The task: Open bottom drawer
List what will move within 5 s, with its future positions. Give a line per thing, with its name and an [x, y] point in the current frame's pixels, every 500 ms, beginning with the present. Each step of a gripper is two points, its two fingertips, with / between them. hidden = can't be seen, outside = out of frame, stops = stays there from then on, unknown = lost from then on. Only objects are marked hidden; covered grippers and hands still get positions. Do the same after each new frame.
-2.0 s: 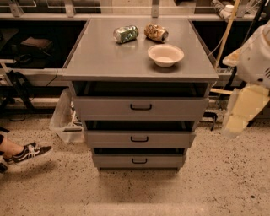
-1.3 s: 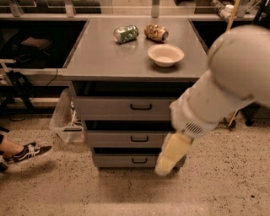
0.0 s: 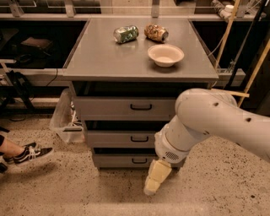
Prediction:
robot gripper with yellow fingers: [156, 136]/[148, 193] [167, 112]/[164, 165] [165, 108]/[163, 161] [156, 120]/[153, 170] [144, 137]/[139, 182] [137, 147]/[130, 189] [150, 148]/[142, 188] [164, 149]/[156, 186] [166, 148]/[156, 185] [165, 145]/[155, 182] [165, 142]/[156, 178]

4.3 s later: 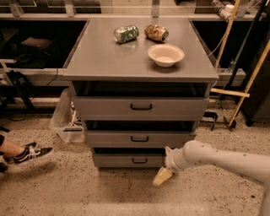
robot gripper with yellow fingers: [166, 147]/[155, 184] [165, 143]/[155, 180] [165, 141]/[156, 176] [165, 145]/[155, 178] [167, 148]/[157, 176] [165, 148]/[154, 175] [163, 148]/[152, 175] [163, 148]/[152, 174] stops

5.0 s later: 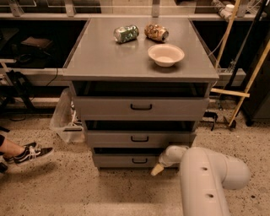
robot gripper with yellow fingers: [165, 149]/[153, 174] [165, 150]/[153, 175] [163, 153]/[154, 172] [160, 157]/[157, 165] [160, 159]/[159, 164] [160, 159]/[159, 164] [159, 159]/[157, 163] [159, 160]/[158, 164] [159, 162]/[158, 167] [161, 163]/[159, 167] [162, 164]/[160, 168]

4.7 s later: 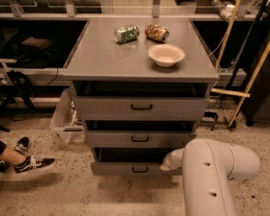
grey drawer with black handle: [139, 163] [139, 163] [139, 164] [139, 165] [139, 165] [139, 166] [139, 166] [139, 167] stops
robot gripper with yellow fingers: [162, 164]/[160, 168] [162, 164]/[160, 168] [163, 165]/[161, 169] [164, 166]/[162, 171] [165, 167]/[163, 172] [165, 168]/[163, 173] [165, 169]/[163, 174] [165, 170]/[163, 176] [165, 171]/[163, 177] [166, 173]/[164, 179] [166, 174]/[164, 180]

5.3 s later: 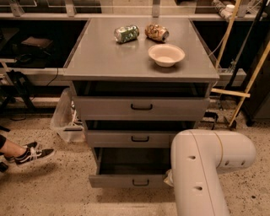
grey drawer with black handle: [139, 170] [139, 170] [139, 171] [139, 172] [139, 173] [139, 173] [139, 174] [139, 175] [139, 176] stops
robot gripper with yellow fingers: [166, 175]/[164, 181] [167, 176]/[164, 182] [166, 178]/[164, 184] [167, 180]/[165, 187] [167, 180]/[165, 187] [168, 182]/[165, 190] [168, 182]/[165, 191] [169, 185]/[166, 193] [169, 187]/[166, 196] [170, 189]/[167, 198] [171, 191]/[168, 199]

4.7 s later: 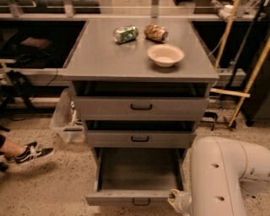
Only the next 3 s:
robot gripper with yellow fingers: [171, 191]/[168, 199] [171, 191]/[168, 199] [173, 188]/[167, 204] [176, 185]/[165, 210] [180, 183]/[166, 214] [187, 180]/[169, 213] [197, 171]/[171, 206]

